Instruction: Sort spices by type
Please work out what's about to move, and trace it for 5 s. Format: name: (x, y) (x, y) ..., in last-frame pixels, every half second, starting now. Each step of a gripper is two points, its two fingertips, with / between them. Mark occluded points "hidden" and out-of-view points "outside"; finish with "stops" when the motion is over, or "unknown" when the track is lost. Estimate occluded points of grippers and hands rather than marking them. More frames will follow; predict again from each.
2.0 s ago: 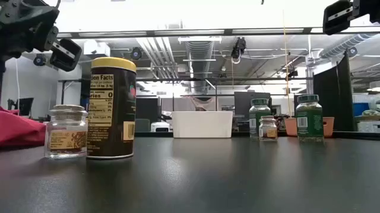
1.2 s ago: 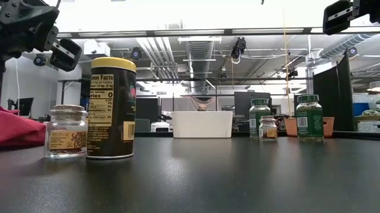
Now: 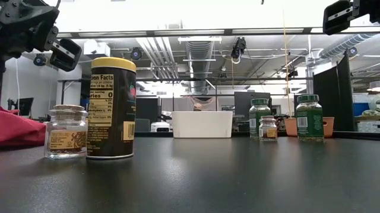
left gripper: outside outside outside outside outside outside outside outside outside (125, 23)/(123, 25) (132, 30)/(130, 33)
right gripper: outside outside outside (303, 11)/(305, 14) (285, 34)/(288, 37) (270, 59)/(272, 62) (264, 70)/(267, 72) (262, 70)/(266, 72) (251, 66)/(259, 70) (252, 73)/(262, 77) (254, 83)/(266, 86)

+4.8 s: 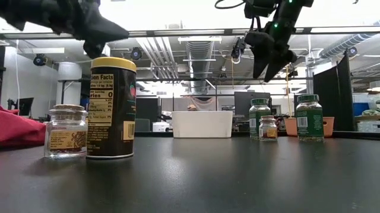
green-lidded spice bottle: (260, 119) (260, 119) (260, 119) (260, 119) (258, 107) (241, 76) (217, 76) (216, 92) (218, 103) (218, 109) (219, 117)
left gripper: (129, 33)/(127, 36) (137, 25)/(135, 28) (133, 29)/(131, 32) (131, 29)/(129, 32) (132, 35)/(130, 38) (136, 49)/(134, 51) (134, 39)/(132, 41) (118, 28)/(116, 30) (104, 20)/(102, 21) (94, 14)/(93, 17) (94, 14)/(92, 17)
right gripper: (255, 78)/(266, 82) (252, 91)/(265, 93) (250, 106)/(268, 106) (251, 112)/(267, 111) (250, 99)/(264, 97) (234, 68)/(249, 67) (210, 70)/(224, 70) (209, 86)/(223, 86) (211, 98)/(225, 96) (211, 104)/(225, 102) (212, 109)/(226, 108)

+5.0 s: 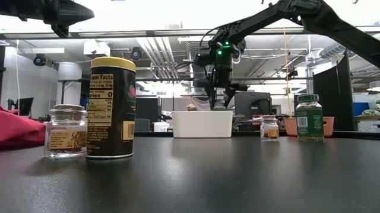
left gripper: (94, 14)/(92, 17) (94, 14)/(92, 17) (94, 14)/(92, 17) (94, 14)/(92, 17) (94, 15)/(92, 18) (101, 24)/(99, 28) (114, 27)/(112, 31) (125, 30)/(123, 34) (129, 34)/(127, 37) (130, 36)/(128, 40) (128, 48)/(124, 52)
right gripper: (212, 109)/(226, 108) (212, 111)/(226, 110) (212, 112)/(226, 111) (211, 112)/(226, 111) (212, 104)/(226, 104) (214, 80)/(224, 81) (229, 70)/(235, 72) (237, 62)/(241, 65) (229, 54)/(232, 57) (221, 58)/(224, 61) (220, 65)/(222, 68)

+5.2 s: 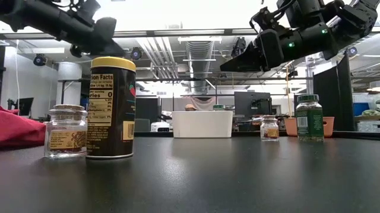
brown spice canister with yellow lid: hidden hidden hidden hidden hidden hidden hidden (145, 82) (170, 54) (191, 50) (198, 41)
left gripper: (128, 53)/(122, 57) (125, 72)/(110, 73) (124, 91)/(106, 92) (124, 96)/(105, 97) (124, 101)/(104, 101) (123, 105)/(103, 105) (127, 99)/(109, 100) (150, 70)/(137, 71) (173, 36)/(164, 39) (193, 31)/(184, 35) (200, 21)/(191, 26)
right gripper: (220, 67)/(222, 70) (221, 64)/(223, 67) (222, 63)/(224, 66) (222, 65)/(225, 68) (223, 67)/(225, 70) (223, 69)/(226, 72) (223, 68)/(225, 71) (220, 64)/(223, 67) (214, 54)/(214, 60) (201, 44)/(205, 56) (199, 50)/(203, 56)

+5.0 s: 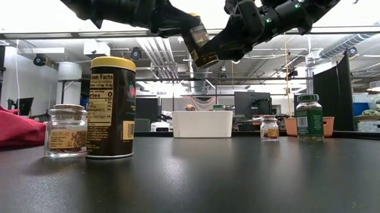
brown spice canister with yellow lid: (198, 41) (197, 43) (216, 39) (221, 34) (217, 28) (217, 24) (214, 31) (211, 40) (208, 51) (209, 49) (211, 49)
left gripper: (200, 21)/(191, 26) (199, 14)/(188, 27) (188, 9)/(184, 20) (192, 9)/(191, 22) (208, 14)/(205, 29) (219, 19)/(212, 29) (217, 30)/(210, 37) (213, 43)/(207, 47) (210, 53)/(205, 55) stops
right gripper: (199, 50)/(203, 56) (201, 52)/(204, 56) (219, 49)/(222, 54) (222, 44)/(226, 50) (216, 38)/(219, 43) (214, 35)/(217, 40) (219, 40)/(222, 46) (224, 47)/(228, 55) (222, 28)/(225, 37) (209, 28)/(214, 34) (200, 28)/(207, 33)

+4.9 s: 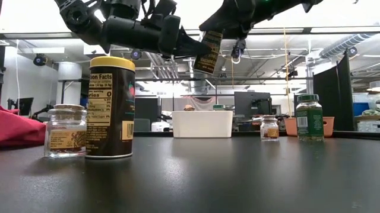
brown spice canister with yellow lid: (210, 48) (217, 51) (230, 58) (261, 78) (289, 86) (290, 92) (292, 101) (293, 107) (295, 111) (295, 112) (296, 116)
left gripper: (211, 50)/(206, 53) (210, 49)/(205, 54) (207, 46)/(201, 52) (191, 32)/(187, 39) (167, 25)/(164, 32) (163, 26)/(159, 33) (162, 30)/(158, 37) (161, 33)/(157, 40) (161, 30)/(157, 37) (157, 19)/(152, 27) (153, 12)/(149, 22)
right gripper: (199, 27)/(205, 33) (206, 32)/(215, 36) (217, 42)/(230, 44) (250, 72)/(267, 69) (280, 80)/(297, 78) (281, 88)/(297, 84) (283, 97)/(299, 93) (284, 102)/(300, 98) (284, 106)/(302, 102) (284, 107)/(302, 103) (286, 111)/(303, 107)

